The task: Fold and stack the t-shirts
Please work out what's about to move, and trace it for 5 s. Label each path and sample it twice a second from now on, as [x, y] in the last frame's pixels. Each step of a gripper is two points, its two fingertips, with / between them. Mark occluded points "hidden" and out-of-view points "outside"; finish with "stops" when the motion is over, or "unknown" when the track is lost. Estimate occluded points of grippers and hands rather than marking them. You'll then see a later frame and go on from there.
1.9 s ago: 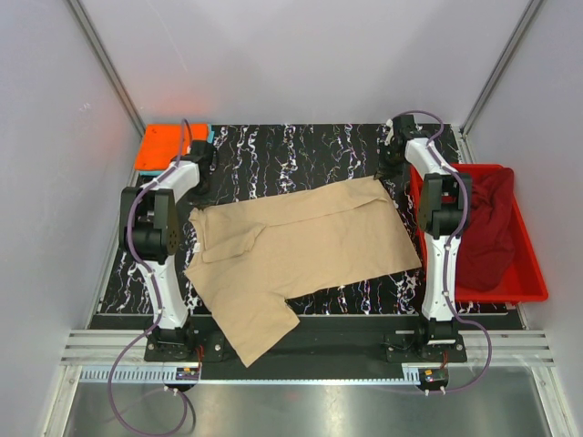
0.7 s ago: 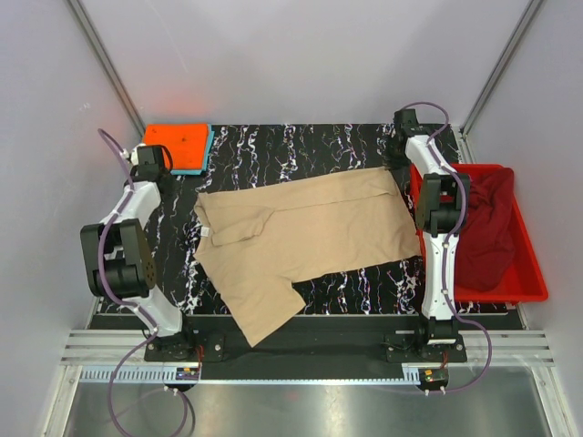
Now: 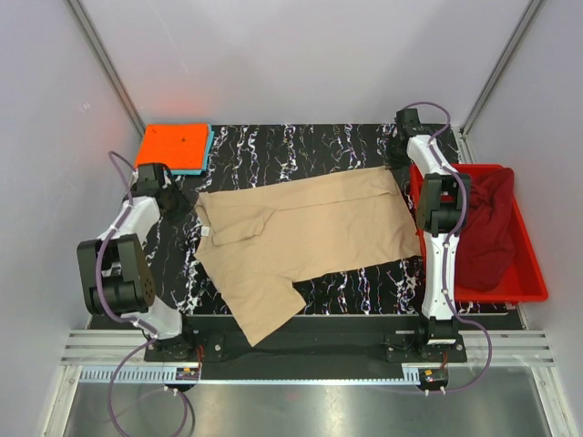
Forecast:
tan t-shirt: [297, 239] [298, 238] [299, 237] [297, 237] [296, 237] [296, 237] [296, 237] [296, 237] [287, 236] stops
robot's left gripper: [186, 217]/[194, 211] [197, 241]/[205, 235] [199, 248]/[205, 242] [191, 247]/[191, 247] [180, 229]/[188, 223] [197, 194]/[207, 187] [216, 224]/[226, 219] [208, 240]/[217, 234] [183, 235]/[191, 229] [193, 223]/[204, 216] [200, 237]/[211, 231]
robot's right gripper: [389, 167]/[389, 167] [388, 164]/[388, 164] [388, 162]/[388, 162] [387, 162]/[387, 162] [385, 163]/[385, 163] [382, 157]/[393, 159] [384, 172]/[389, 173] [377, 182]/[383, 184] [370, 172]/[376, 173] stops

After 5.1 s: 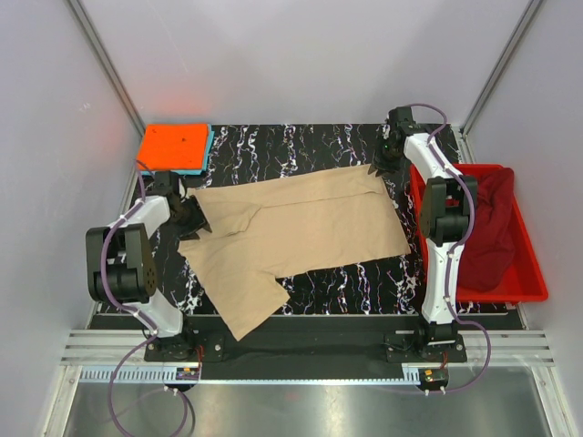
robot's left gripper: [200, 237]/[211, 231] [198, 238]/[207, 232] [203, 234]/[203, 234] [195, 211]/[195, 211] [197, 220]/[197, 220] [199, 224]/[199, 224] [200, 226]/[200, 226] [200, 226]/[200, 226] [197, 215]/[197, 215] [193, 200]/[193, 200] [196, 233]/[196, 233]
robot's right gripper: [369, 172]/[376, 174] [368, 173]/[376, 175] [369, 175]/[376, 177] [371, 184]/[377, 185] [369, 189]/[381, 193] [373, 193]/[381, 196] [379, 189]/[387, 193] [381, 188]/[382, 188] [383, 176]/[383, 176] [380, 157]/[380, 157] [383, 173]/[383, 173]

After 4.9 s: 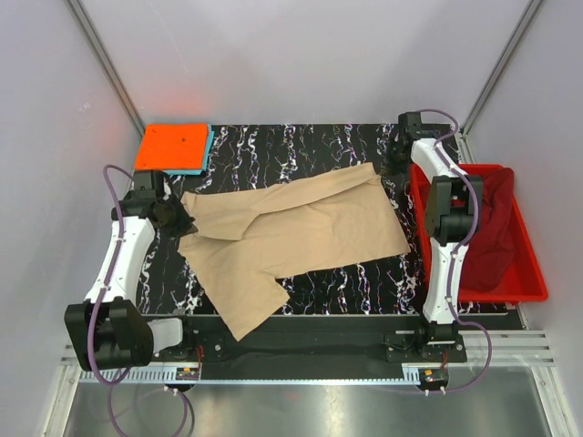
robot's left gripper: [196, 230]/[196, 230] [199, 236]/[199, 236] [200, 241]/[200, 241] [189, 245]/[205, 233] [181, 196]/[196, 189] [179, 190]/[190, 185] [183, 198]/[191, 194] [184, 198]/[189, 196] [185, 196]/[185, 196] [179, 205]/[179, 205] [175, 197]/[181, 193]
robot's right gripper: [382, 173]/[382, 173] [388, 172]/[388, 172] [390, 185]/[390, 185] [387, 176]/[396, 178] [370, 153]/[382, 157] [369, 154]/[380, 157] [370, 156]/[382, 159] [369, 160]/[379, 163] [371, 162]/[372, 163] [375, 160]/[375, 160] [375, 158]/[377, 159]

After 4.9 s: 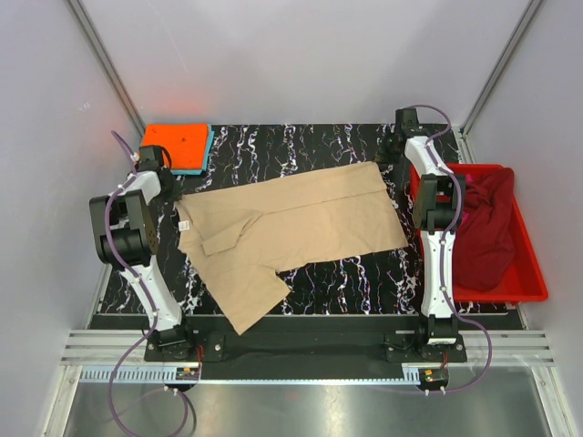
robot's left gripper: [178, 199]/[179, 198] [161, 195]/[181, 183] [201, 240]/[210, 235] [209, 239]/[216, 235] [198, 242]/[210, 234] [204, 250]/[214, 243] [209, 243]/[209, 242] [203, 246]/[214, 238] [207, 248]/[218, 240] [205, 250]/[218, 240] [211, 245]/[211, 245]
robot's right gripper: [375, 160]/[375, 160] [380, 150]/[393, 155] [298, 179]/[304, 181] [258, 216]/[258, 216] [245, 233]/[246, 234] [245, 237]/[248, 239] [241, 233]/[245, 235] [241, 230]/[244, 233] [240, 230]/[243, 232] [243, 232]/[243, 233] [247, 236]/[247, 236]

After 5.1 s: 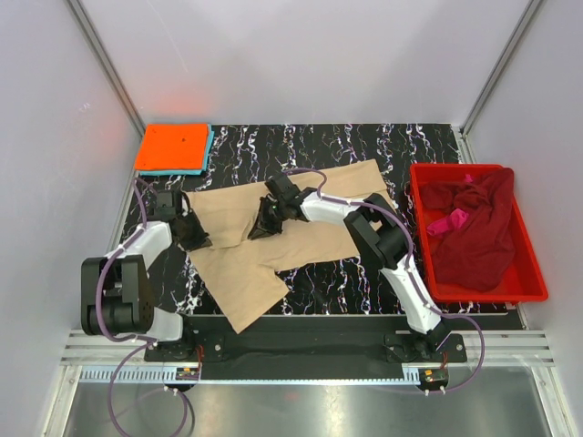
robot's left gripper: [211, 243]/[211, 243] [206, 244]/[206, 244] [203, 241]/[203, 241] [198, 250]/[206, 244] [196, 229]/[206, 221] [196, 224]/[207, 216] [184, 214]/[201, 203] [216, 286]/[230, 277] [215, 315]/[227, 306] [214, 308]/[224, 300] [219, 299]/[219, 299]
robot's right gripper: [250, 237]/[250, 237] [256, 237]/[256, 237] [256, 231]/[257, 231] [256, 229]/[262, 233] [276, 219]/[285, 221] [326, 203]/[340, 204] [356, 217]/[374, 218] [352, 230]/[370, 232] [353, 227]/[372, 230] [356, 230]/[376, 233] [359, 232]/[379, 235]

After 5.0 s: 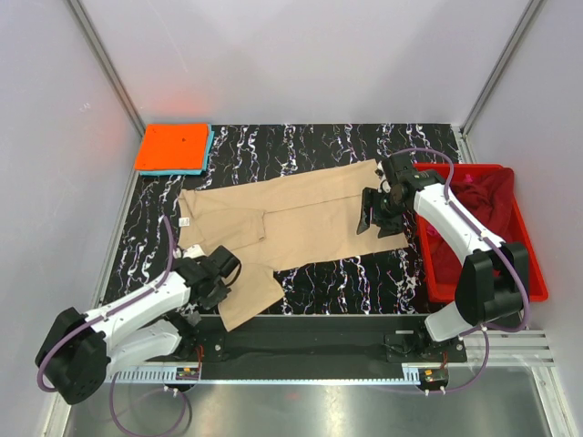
tan t-shirt: [281, 231] [280, 231] [279, 232] [279, 232] [279, 231] [279, 231] [278, 231] [281, 224] [282, 218] [281, 214] [281, 213]
robot's left gripper: [219, 299]/[219, 299] [211, 289]/[211, 289] [200, 284]/[200, 284] [202, 280]/[202, 280] [201, 278]/[201, 278] [201, 274]/[201, 274] [203, 271]/[203, 271] [205, 250]/[205, 250] [200, 227]/[200, 227] [194, 224]/[194, 224] [194, 223]/[194, 223]
robot's right gripper: [358, 232]/[378, 234] [383, 239]/[397, 243] [392, 248]/[402, 253] [395, 247]/[405, 253] [393, 246]/[404, 253] [396, 249]/[400, 252] [397, 254]/[397, 254] [389, 222]/[390, 222] [384, 213]/[384, 213] stops

